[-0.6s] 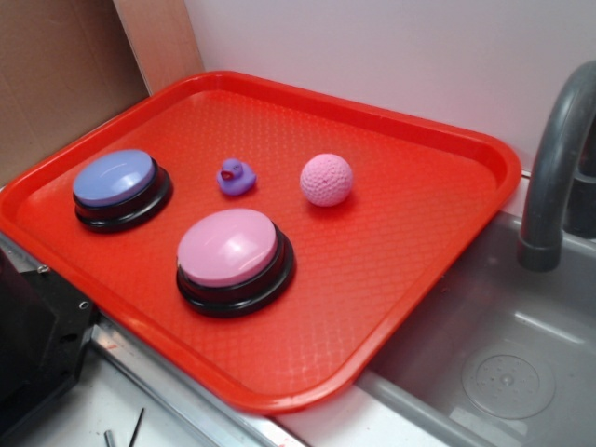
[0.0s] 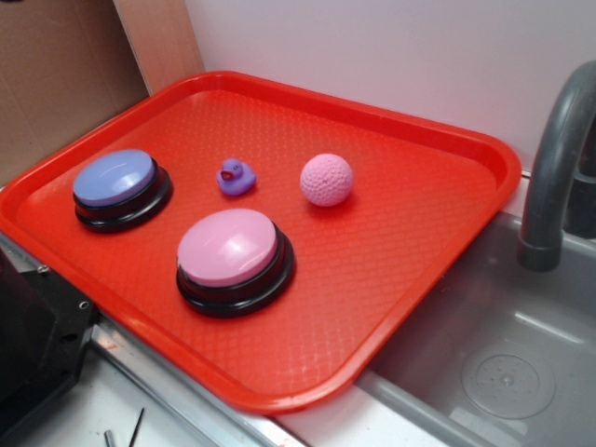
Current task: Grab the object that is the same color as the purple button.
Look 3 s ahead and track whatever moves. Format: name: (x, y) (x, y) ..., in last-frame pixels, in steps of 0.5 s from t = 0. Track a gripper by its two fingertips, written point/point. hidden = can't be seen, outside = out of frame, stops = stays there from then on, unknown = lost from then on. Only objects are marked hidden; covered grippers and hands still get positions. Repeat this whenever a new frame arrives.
purple rubber duck: (237, 178) (237, 178) (237, 178) (237, 178) (237, 178) (238, 176) (240, 161)
robot's right gripper: outside (11, 14)/(90, 2) (102, 79)/(180, 44) (169, 135)/(235, 105) (201, 171)/(265, 144) (212, 196)/(273, 171) (221, 188)/(264, 172)

